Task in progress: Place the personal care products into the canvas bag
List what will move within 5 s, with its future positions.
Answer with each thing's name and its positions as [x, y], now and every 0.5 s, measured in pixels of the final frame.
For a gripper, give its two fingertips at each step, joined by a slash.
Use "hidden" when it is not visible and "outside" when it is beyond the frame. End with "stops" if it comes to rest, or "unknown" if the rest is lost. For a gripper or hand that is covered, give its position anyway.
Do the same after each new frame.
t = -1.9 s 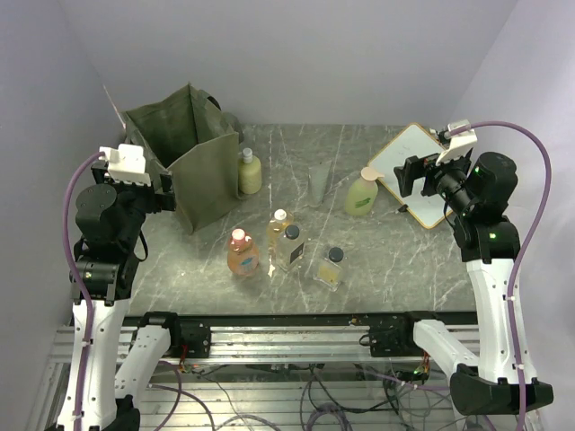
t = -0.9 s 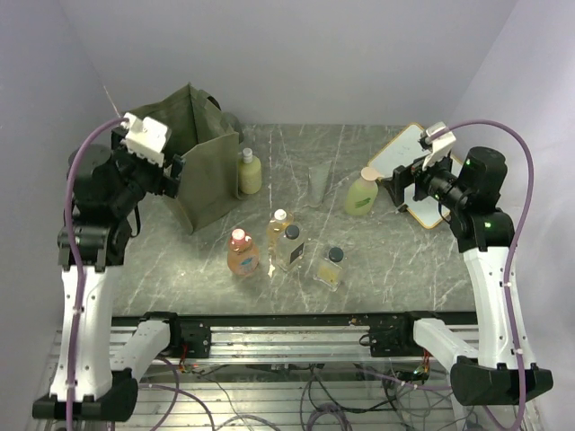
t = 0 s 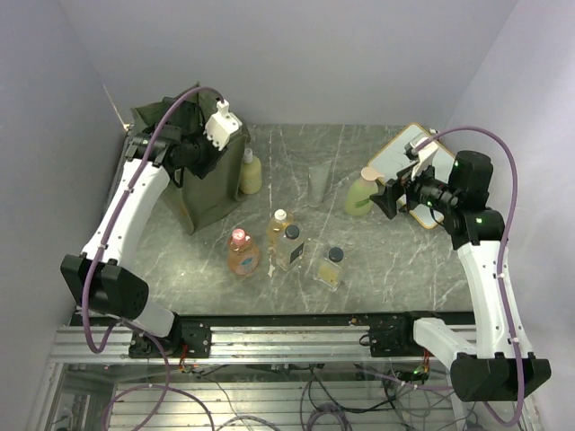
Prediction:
olive green canvas bag: [193, 159] [184, 177] [178, 186] stops
robot's left gripper: [212, 163]/[217, 169] [205, 190]/[205, 190] [202, 202]/[202, 202] [192, 175]/[205, 190] [229, 122]/[249, 145] [264, 137]/[279, 158] [259, 145]/[273, 164] [246, 150]/[259, 163] [247, 158]/[255, 164] [247, 161]/[254, 167] [262, 167]/[268, 175]
robot's right gripper: [371, 195]/[397, 173] [366, 200]/[389, 179] [359, 206]/[380, 182] [345, 211]/[363, 185] [342, 208]/[361, 181] [344, 206]/[364, 179] [345, 208]/[365, 181] stops

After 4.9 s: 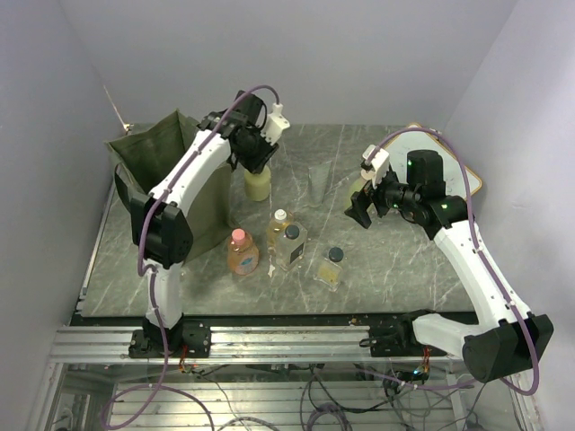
pale yellow bottle with white cap: [257, 181] [263, 180] [235, 161] [182, 130] [162, 151] [170, 172] [176, 168] [180, 175] [183, 183] stops
robot's left gripper: [257, 165]/[263, 172] [267, 172]/[273, 179] [254, 139]/[261, 149] [193, 96]/[206, 105] [154, 125]/[168, 127] [165, 152]/[177, 154] [168, 145]/[179, 146] [173, 153]/[184, 154] [178, 161]/[188, 162] [181, 166]/[191, 168] [175, 161]/[193, 164]

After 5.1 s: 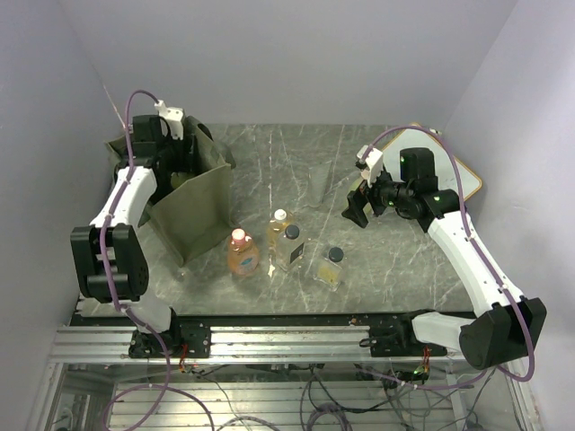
orange bottle with pink cap: [243, 254] [243, 254] [243, 254] [243, 254] [243, 254] [243, 254] [243, 251] [241, 226] [226, 201] [196, 179] [164, 160]
robot's left gripper: [173, 158]/[194, 162] [159, 139]/[188, 145] [182, 121]/[212, 138] [242, 212]/[253, 240] [237, 230]/[246, 257] [237, 237]/[246, 259] [238, 239]/[245, 256] [237, 212]/[243, 232] [220, 183]/[231, 204] [186, 155]/[205, 171] [147, 132]/[171, 140]
robot's right gripper: [343, 213]/[361, 189] [342, 213]/[360, 189] [342, 214]/[360, 190] [344, 213]/[362, 189] [346, 212]/[365, 188] [346, 212]/[364, 188] [345, 212]/[364, 188] [344, 212]/[362, 189] [342, 201]/[359, 177] stops

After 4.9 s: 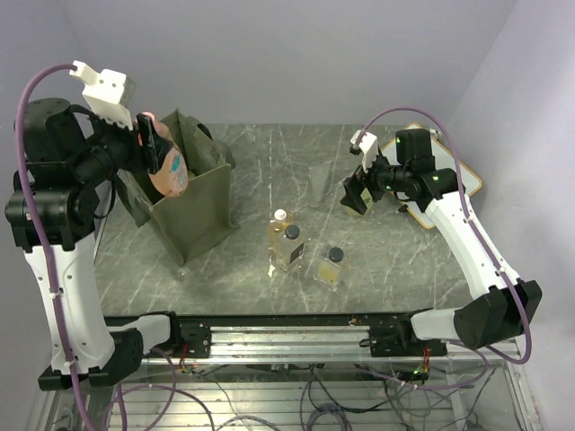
orange bottle with pink cap: [164, 160] [159, 157] [155, 164] [154, 174] [155, 178] [156, 181] hidden hidden hidden hidden hidden
robot's left gripper: [148, 134]/[172, 141] [137, 122]/[161, 125] [142, 145]/[164, 145] [138, 149]/[159, 149] [139, 155]/[160, 154] [141, 160]/[161, 159] [149, 173]/[168, 172] [152, 175]/[171, 174] [154, 175]/[172, 174] stops
robot's right gripper: [341, 201]/[358, 175] [341, 201]/[358, 174] [340, 207]/[356, 180] [340, 207]/[356, 179] [340, 208]/[356, 181] [340, 210]/[356, 183] stops

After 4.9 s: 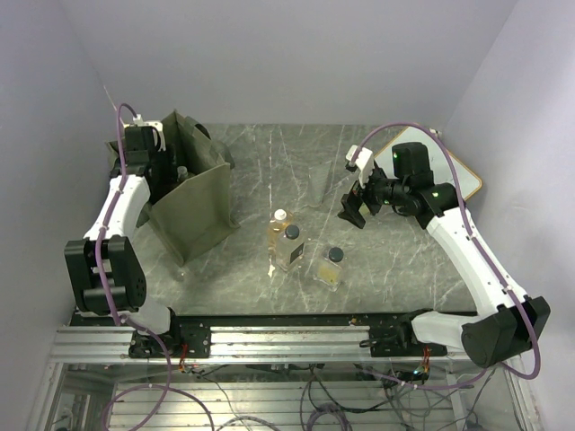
robot's left gripper: [152, 178]/[174, 176] [151, 176]/[175, 175] [143, 163]/[172, 161] [133, 143]/[165, 142] [190, 123]/[220, 138] [246, 154]/[266, 177] [272, 189]/[288, 211] [276, 199]/[290, 219] [273, 206]/[288, 227] [273, 213]/[288, 232] [274, 214]/[285, 229]
robot's right gripper: [338, 214]/[354, 186] [339, 214]/[354, 186] [339, 214]/[354, 186] [338, 214]/[354, 186] [338, 213]/[354, 186] [349, 207]/[369, 181] [356, 203]/[377, 179] stops

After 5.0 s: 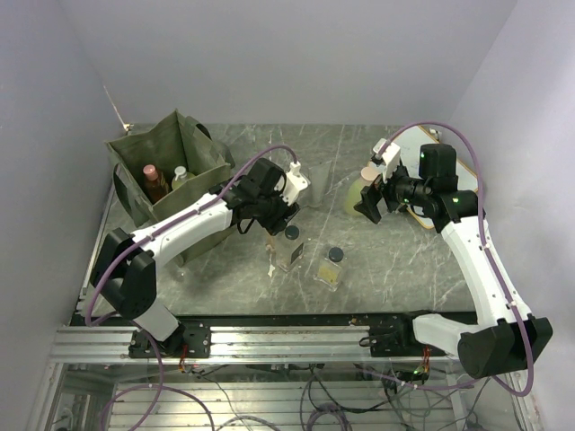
clear amber bottle with white cap: [279, 233] [264, 228] [262, 228] [261, 227] [259, 224] [258, 216] [254, 196] [224, 165] [181, 151] [165, 158] [163, 168]
robot's left gripper: [274, 214]/[285, 229] [258, 212]/[269, 227] [252, 212]/[264, 225] [249, 211]/[267, 230] [253, 215]/[265, 227] [253, 207]/[264, 222] [251, 179]/[262, 198] [219, 139]/[235, 157] [158, 120]/[182, 127] [157, 131]/[181, 137] [149, 143]/[172, 147]
robot's right gripper: [355, 206]/[375, 181] [353, 207]/[373, 182] [353, 207]/[372, 182] [353, 207]/[372, 182] [353, 207]/[372, 182] [353, 207]/[372, 182] [353, 202]/[372, 177] [353, 202]/[371, 177] [352, 202]/[371, 177] [349, 204]/[366, 178] [345, 206]/[362, 179]

